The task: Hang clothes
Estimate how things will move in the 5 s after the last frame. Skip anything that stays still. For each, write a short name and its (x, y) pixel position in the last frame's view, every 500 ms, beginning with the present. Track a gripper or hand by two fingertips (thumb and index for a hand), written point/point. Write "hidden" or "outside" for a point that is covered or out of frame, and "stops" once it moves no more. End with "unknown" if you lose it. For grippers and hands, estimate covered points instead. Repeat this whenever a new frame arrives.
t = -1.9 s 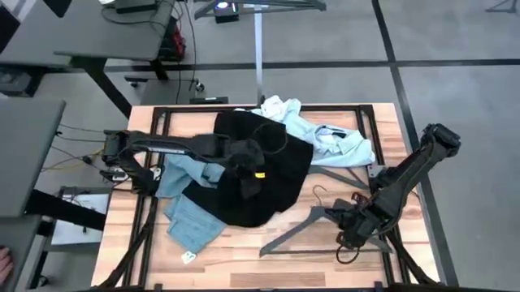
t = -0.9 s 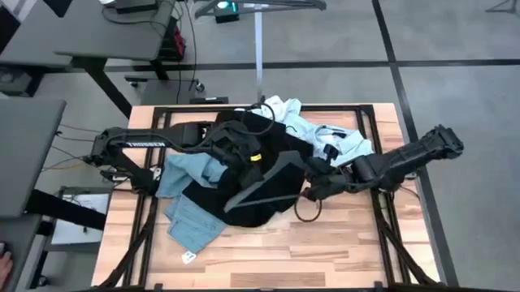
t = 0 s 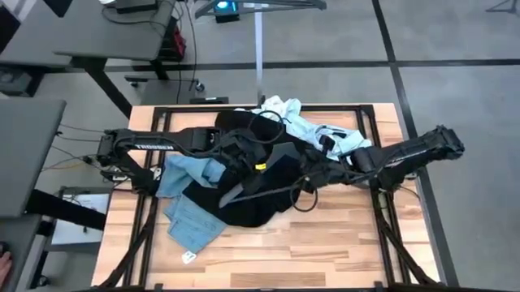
grey clothes hanger: (279, 169) (265, 153) (252, 137) (251, 131) (253, 128) (256, 125) (258, 135) (261, 149) (262, 151) (265, 134) (266, 131)
left gripper: (264, 173)/(269, 166) (244, 157)/(248, 150) (224, 140)/(228, 135) (222, 130)/(224, 123) (224, 121)/(225, 113) (226, 111)/(226, 103) (222, 116)/(222, 107) (217, 124)/(216, 115) (216, 129)/(214, 120) (217, 125)/(216, 117) (219, 115)/(220, 106)
right gripper: (299, 160)/(301, 156) (301, 148)/(303, 143) (303, 136)/(304, 131) (302, 128)/(303, 123) (300, 121)/(301, 116) (298, 113)/(300, 109) (285, 129)/(286, 124) (268, 150)/(269, 145) (263, 158)/(263, 153) (272, 147)/(274, 143) (285, 137)/(286, 132)

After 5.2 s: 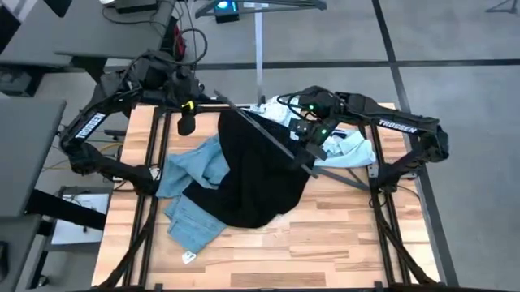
grey clothes hanger: (266, 134) (262, 149) (260, 153) (247, 136) (240, 129) (238, 126) (240, 118) (242, 107) (239, 90) (237, 85) (239, 69)
left gripper: (220, 109)/(222, 101) (220, 127)/(223, 117) (223, 140)/(227, 132) (216, 137)/(219, 133) (211, 134)/(213, 131) (209, 130)/(211, 126) (212, 124)/(214, 120) (217, 116)/(218, 112) (223, 105)/(223, 101) (226, 102)/(226, 99) (215, 86)/(213, 79)
right gripper: (290, 134)/(292, 128) (288, 142)/(290, 137) (289, 146)/(289, 138) (289, 139)/(285, 124) (286, 133)/(281, 120) (282, 137)/(281, 132) (281, 130)/(280, 124) (278, 114)/(278, 108) (276, 98)/(279, 86) (277, 91)/(281, 83) (277, 78)/(280, 72)

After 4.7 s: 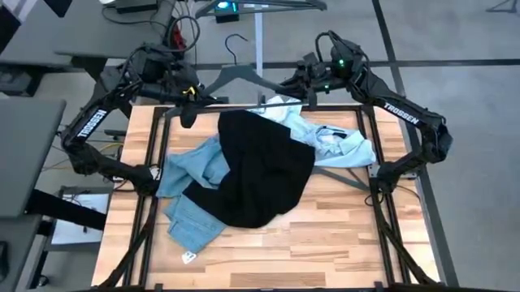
grey clothes hanger: (237, 86) (240, 58) (233, 33) (231, 39) (235, 37) (239, 12) (245, 5) (250, 4) (255, 7) (260, 9) (261, 9)
left gripper: (226, 102)/(226, 99) (207, 75)/(205, 67) (188, 55)/(181, 39) (178, 60)/(168, 41) (178, 65)/(166, 47) (190, 67)/(177, 49) (196, 70)/(186, 57) (198, 75)/(193, 67) (194, 83)/(188, 75) (189, 92)/(184, 83) (200, 112)/(196, 103)
right gripper: (277, 91)/(280, 84) (278, 69)/(279, 64) (268, 47)/(269, 43) (267, 47)/(269, 43) (270, 42)/(272, 38) (271, 18)/(272, 14) (276, 14)/(277, 10) (283, 18)/(286, 11) (292, 33)/(301, 20) (301, 49)/(316, 28) (304, 78)/(318, 57)
hand on the right: outside outside (311, 278)/(314, 258) (316, 279)/(315, 259) (317, 273)/(316, 252) (311, 255)/(313, 233) (316, 244)/(321, 221) (323, 237)/(329, 213) outside outside outside

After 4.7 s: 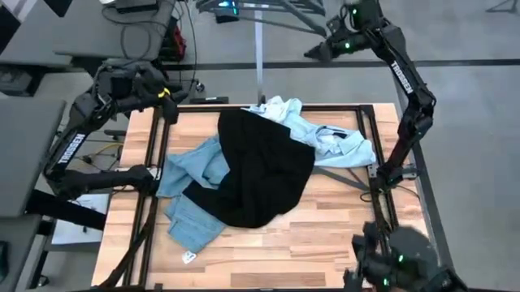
grey clothes hanger: (319, 157) (319, 157) (319, 157) (319, 157) (315, 189) (311, 214) (311, 219) (312, 220) (308, 223) (297, 228) (297, 228)
left gripper: (188, 95)/(182, 87) (208, 123)/(205, 114) (228, 151)/(228, 141) (249, 178)/(251, 169) (251, 174)/(253, 166) (256, 171)/(257, 164) (271, 192)/(273, 183) (290, 223)/(289, 216) (290, 218)/(291, 214) (283, 206)/(285, 202) (274, 212)/(278, 202)
right gripper: (305, 55)/(323, 32) (304, 93)/(316, 74) (304, 130)/(308, 115) (303, 168)/(301, 157) (303, 189)/(300, 179) (306, 203)/(301, 191) (315, 200)/(308, 187) (317, 204)/(312, 189) (319, 209)/(317, 194) (319, 213)/(317, 201) (303, 212)/(299, 203)

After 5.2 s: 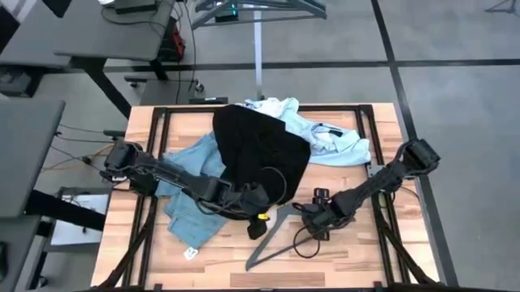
grey clothes hanger: (297, 228) (303, 226) (308, 224) (314, 221) (302, 187) (295, 178) (292, 169) (291, 191) (290, 200) (290, 200) (288, 196)
left gripper: (271, 217)/(275, 207) (274, 208)/(277, 198) (277, 200)/(280, 188) (279, 191)/(283, 179) (284, 175)/(287, 163) (283, 175)/(288, 164) (285, 160)/(288, 151) (283, 160)/(285, 151) (279, 173)/(281, 163) (274, 189)/(278, 178) (272, 196)/(276, 184)
right gripper: (296, 211)/(292, 204) (306, 209)/(304, 203) (317, 207)/(316, 201) (327, 204)/(328, 200) (324, 178)/(326, 174) (320, 170)/(323, 165) (319, 166)/(322, 161) (320, 169)/(322, 161) (314, 170)/(316, 158) (299, 171)/(300, 158) (290, 170)/(290, 160)

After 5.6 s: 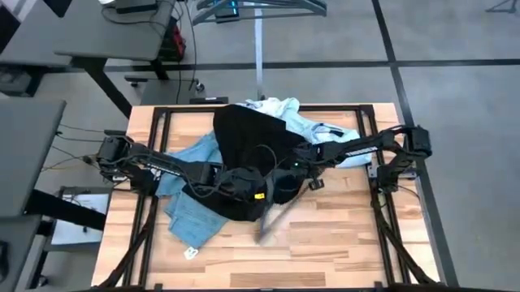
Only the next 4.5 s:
grey clothes hanger: (283, 188) (279, 169) (272, 152) (273, 136) (273, 129) (273, 124) (272, 122) (269, 118) (260, 107) (255, 98)
left gripper: (271, 200)/(275, 188) (256, 178)/(262, 166) (227, 144)/(231, 131) (243, 141)/(246, 129) (243, 141)/(246, 129) (244, 138)/(247, 129) (245, 134)/(247, 130) (241, 129)/(242, 126) (224, 114)/(224, 111) (219, 106)/(219, 103)
right gripper: (288, 165)/(288, 160) (292, 150)/(293, 146) (293, 136)/(294, 132) (294, 124)/(295, 120) (295, 119)/(296, 115) (295, 115)/(296, 111) (295, 114)/(296, 110) (298, 115)/(299, 106) (310, 107)/(310, 95) (317, 84)/(323, 73)

